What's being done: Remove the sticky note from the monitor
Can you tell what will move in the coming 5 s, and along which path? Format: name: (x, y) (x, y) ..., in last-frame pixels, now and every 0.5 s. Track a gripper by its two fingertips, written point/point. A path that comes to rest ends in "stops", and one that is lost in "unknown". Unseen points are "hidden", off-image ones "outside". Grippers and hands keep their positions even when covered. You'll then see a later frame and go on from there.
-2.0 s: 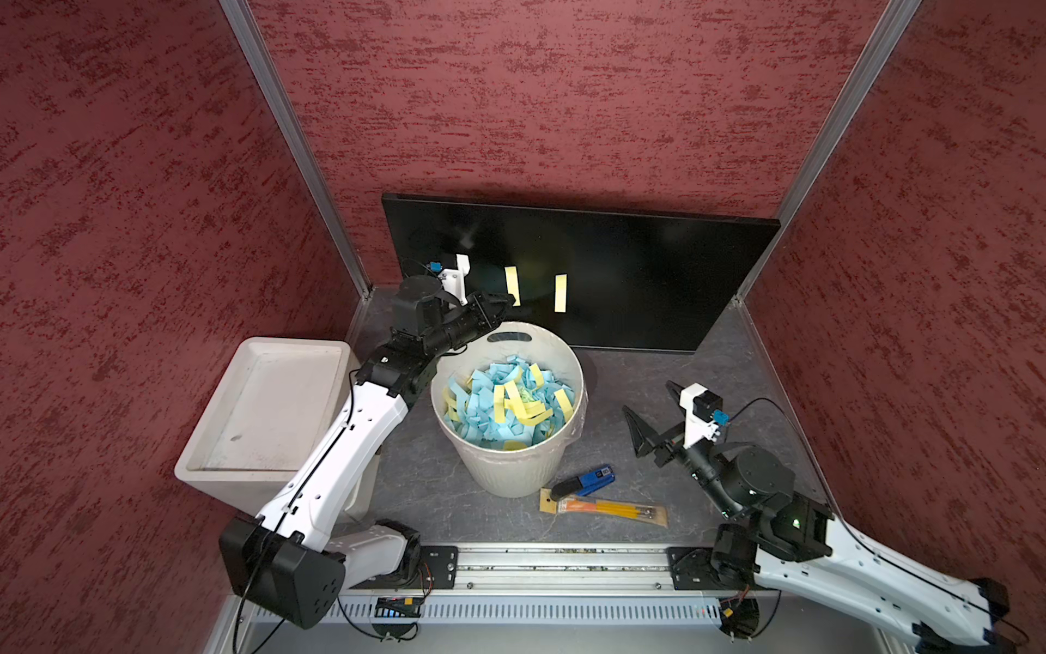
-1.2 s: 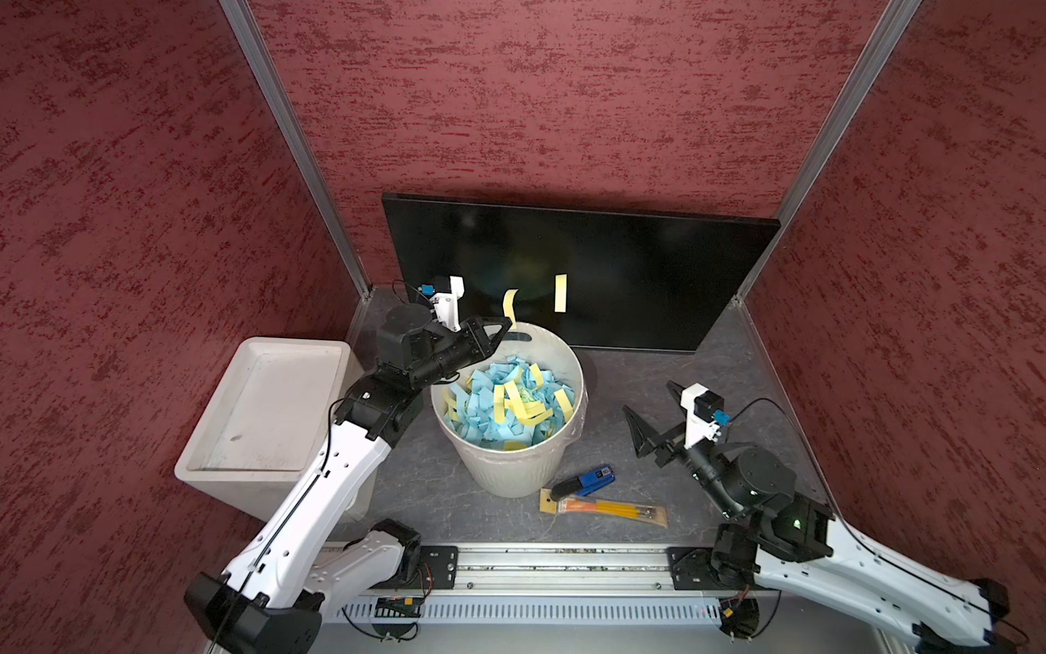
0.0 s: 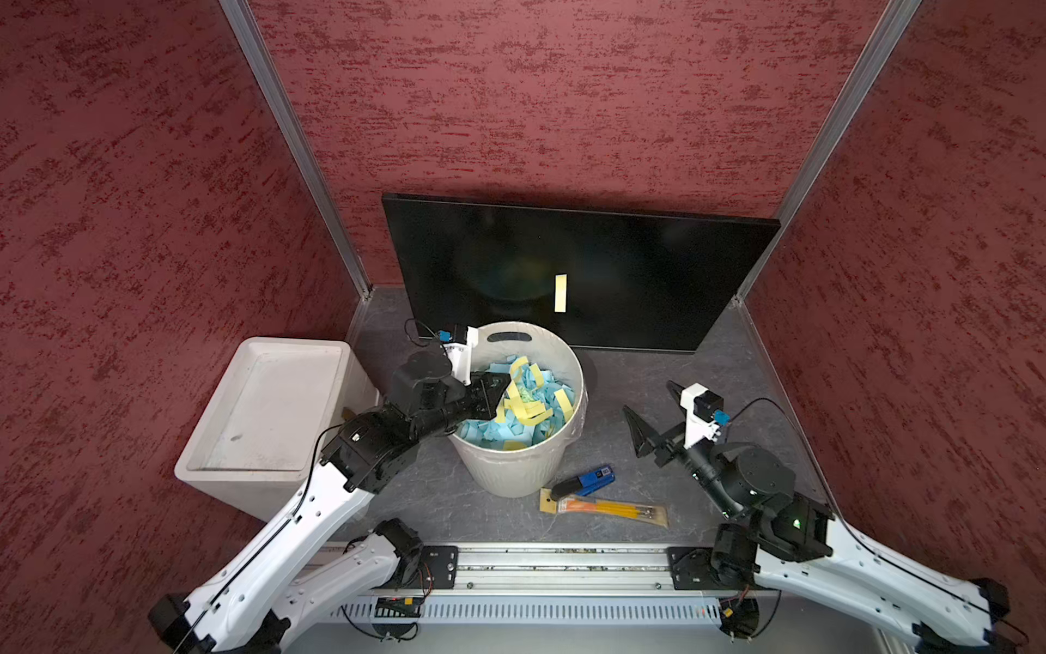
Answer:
yellow sticky note: (517, 371) (518, 393) (517, 396) (517, 396) (517, 396) (517, 396) (517, 396) (517, 396) (517, 396) hidden hidden
yellow sticky note: (561, 293) (561, 293) (561, 293) (561, 293) (561, 293) (561, 293) (561, 293) (561, 293) (561, 293) (555, 311) (549, 334)
robot's left gripper: (506, 378)/(510, 378) (502, 378)/(515, 378) (513, 361)/(532, 361) (527, 339)/(552, 338) (540, 323)/(564, 320) (549, 316)/(570, 313) (556, 316)/(572, 313) (559, 311)/(567, 310) (562, 310)/(564, 310) (562, 315)/(563, 314) (557, 346)/(558, 346)

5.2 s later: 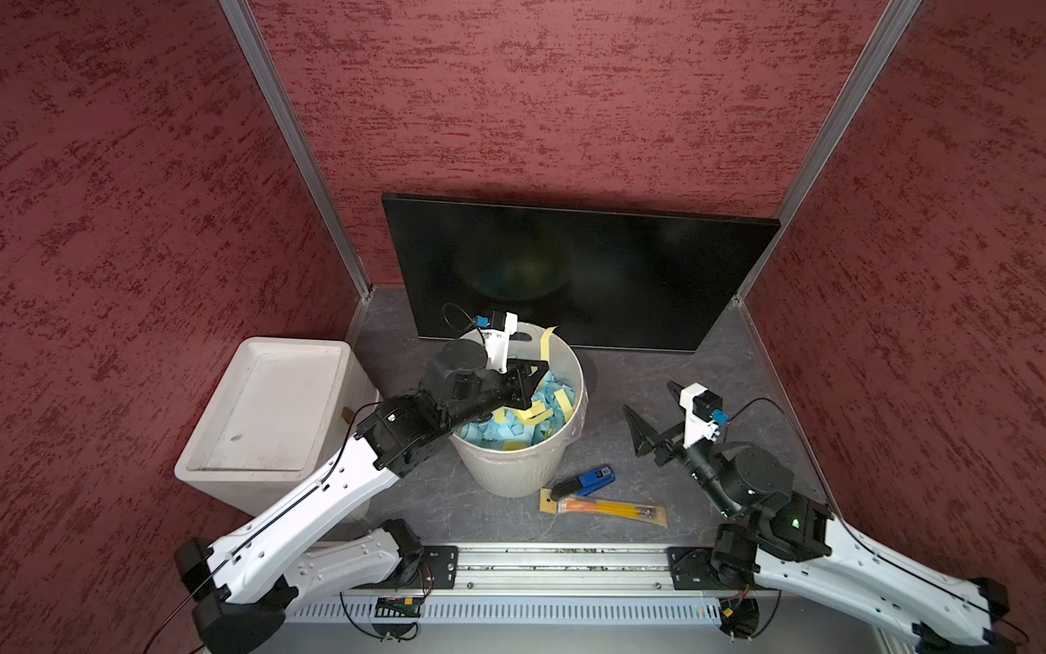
yellow sticky note: (546, 345) (525, 374) (513, 390) stops
robot's left gripper: (546, 365)/(547, 365) (520, 390)/(525, 390) (505, 390)/(523, 392) (465, 377)/(503, 381) (398, 376)/(444, 373) (366, 387)/(420, 376) (347, 383)/(394, 360) (366, 387)/(405, 367) (394, 378)/(434, 368) (400, 370)/(439, 364) (409, 363)/(447, 361)
robot's right gripper: (624, 407)/(667, 385) (624, 407)/(667, 385) (624, 407)/(667, 385) (627, 404)/(671, 384) (634, 400)/(681, 384) (660, 385)/(711, 384) (682, 381)/(730, 390) (680, 375)/(725, 384) (680, 369)/(724, 379) (684, 354)/(725, 362) (674, 360)/(714, 366)

